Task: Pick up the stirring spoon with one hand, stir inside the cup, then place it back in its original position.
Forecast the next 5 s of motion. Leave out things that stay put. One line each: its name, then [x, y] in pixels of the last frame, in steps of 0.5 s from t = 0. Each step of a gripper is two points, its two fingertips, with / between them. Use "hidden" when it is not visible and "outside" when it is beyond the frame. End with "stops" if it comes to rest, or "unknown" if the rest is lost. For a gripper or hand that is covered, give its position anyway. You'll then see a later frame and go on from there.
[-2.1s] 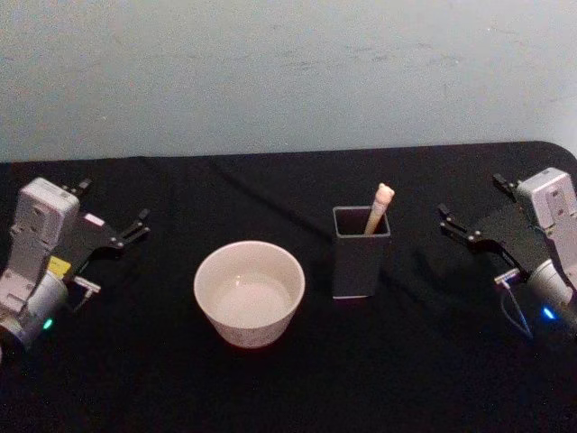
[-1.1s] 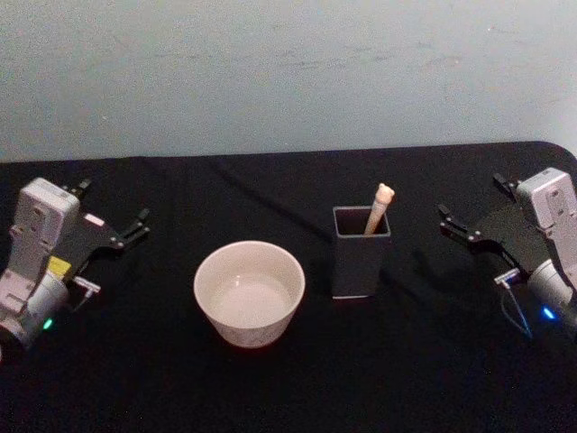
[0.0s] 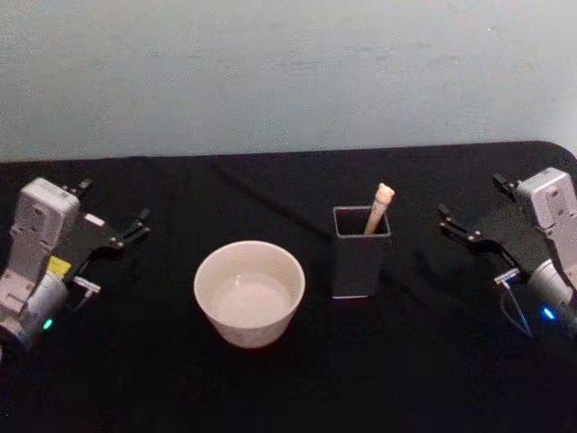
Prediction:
metal spoon with cream handle: [369, 235] [369, 235] [369, 235] [369, 235] [369, 235] [369, 235] [369, 234] [370, 234] [374, 210] [378, 180] [356, 162]
robot's right gripper: [446, 209]/[498, 180] [439, 214]/[490, 185] [407, 229]/[450, 199] [376, 211]/[416, 187] [354, 202]/[394, 179] [350, 205]/[390, 179] [354, 200]/[385, 181] [364, 195]/[377, 187] [365, 188]/[374, 182] [371, 146]/[380, 139] [364, 106]/[374, 98]

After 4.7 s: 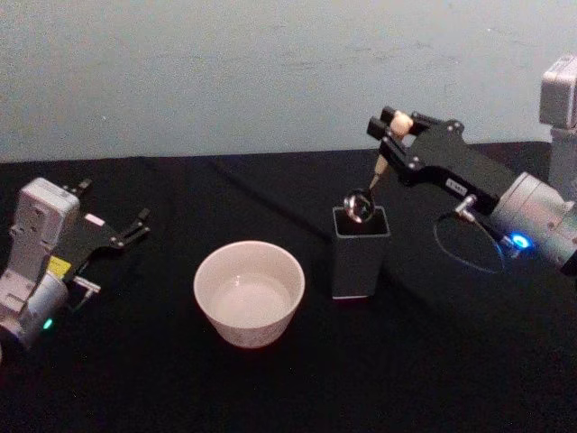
metal spoon with cream handle: [380, 168] [340, 158] [293, 203] [252, 244] [243, 253] [262, 250] [258, 252] [253, 254] [252, 253] [264, 266] [270, 274]
robot's right gripper: [376, 122]/[386, 115] [332, 115]/[342, 105] [253, 173]/[260, 162] [230, 213]/[237, 202] [221, 224]/[228, 213] [240, 219]/[247, 208] [242, 250]/[248, 238] [213, 245]/[219, 233] [228, 221]/[236, 210] [250, 221]/[258, 211] [246, 254]/[253, 242]

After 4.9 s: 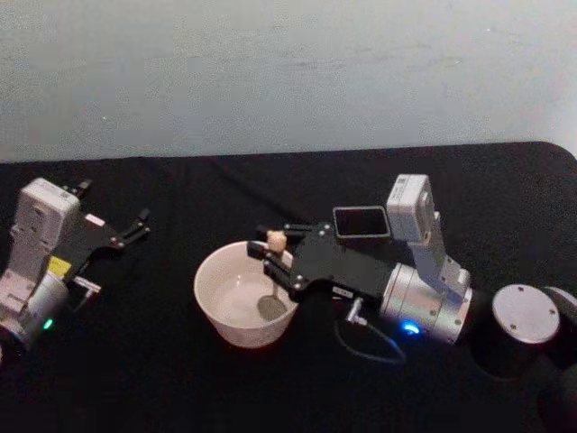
metal spoon with cream handle: [274, 275] [252, 268] [242, 267] [251, 274] [259, 281] [258, 275] [251, 260] [259, 253] [254, 271] [250, 289] [245, 266]
robot's right gripper: [252, 246]/[259, 235] [217, 253]/[224, 241] [226, 221]/[234, 211] [240, 220]/[248, 211] [253, 237]/[261, 227] [222, 254]/[230, 243] [230, 222]/[238, 213] [242, 218]/[250, 209] [249, 217]/[257, 208] [238, 257]/[245, 246] [215, 232]/[223, 222]

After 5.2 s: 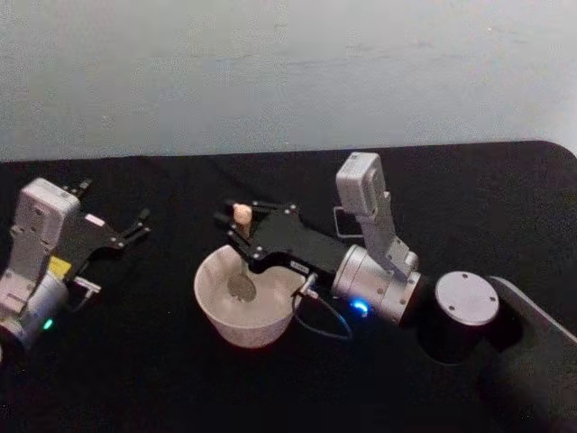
metal spoon with cream handle: [243, 253] [261, 251] [263, 252] [261, 252] [263, 243] [274, 197] [336, 150] [371, 164] [368, 185] [367, 206] [365, 218]
robot's right gripper: [221, 217]/[229, 208] [242, 213]/[250, 204] [244, 214]/[252, 205] [242, 214]/[250, 205] [241, 213]/[249, 204] [257, 152]/[267, 143] [325, 102]/[336, 93] [357, 116]/[369, 109] [353, 141]/[364, 135] [356, 164]/[367, 159] [353, 178]/[364, 173]

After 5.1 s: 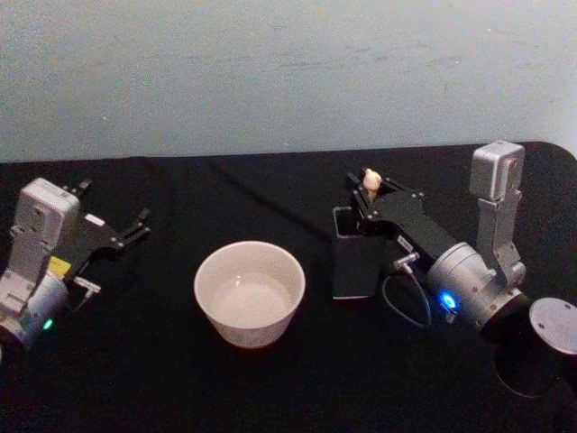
metal spoon with cream handle: [364, 221] [363, 226] [362, 233] [366, 233] stops
robot's right gripper: [353, 179]/[363, 175] [352, 185]/[362, 181] [349, 185]/[364, 179] [337, 188]/[374, 173] [334, 179]/[382, 159] [415, 108]/[472, 94] [416, 195]/[467, 181] [409, 208]/[459, 194] stops

